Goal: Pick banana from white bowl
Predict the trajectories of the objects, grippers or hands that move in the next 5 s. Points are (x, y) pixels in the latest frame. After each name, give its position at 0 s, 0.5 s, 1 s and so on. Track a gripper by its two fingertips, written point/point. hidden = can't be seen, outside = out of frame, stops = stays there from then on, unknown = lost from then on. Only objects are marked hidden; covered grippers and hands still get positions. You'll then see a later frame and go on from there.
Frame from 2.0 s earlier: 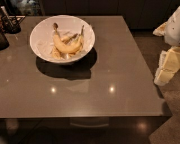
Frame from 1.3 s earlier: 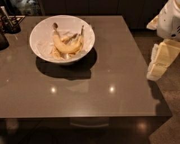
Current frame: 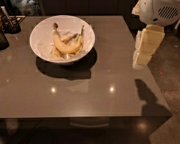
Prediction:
robot gripper: (138, 68)/(139, 50) (111, 56)/(113, 40) (94, 49)/(96, 33) (82, 45)/(84, 30) (69, 43)/(73, 29) (67, 43)/(71, 29) (58, 46)/(64, 32) (56, 48)/(64, 35) (59, 46)/(67, 34) (61, 47)/(69, 36) (62, 49)/(69, 38)

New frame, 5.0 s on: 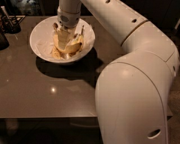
curved yellow banana: (64, 46) (64, 46) (64, 46) (64, 46) (64, 46) (64, 46) (64, 46) (63, 46) (61, 44) (60, 42) (60, 41)
robot gripper: (62, 49)/(69, 38) (59, 53)/(68, 41) (57, 55)/(66, 43) (58, 56)/(67, 44) (59, 56)/(68, 44) (60, 56)/(68, 45) (62, 54)/(67, 46) (62, 54)/(65, 47) (62, 52)/(64, 45) (61, 49)/(64, 43) (63, 49)/(65, 42)

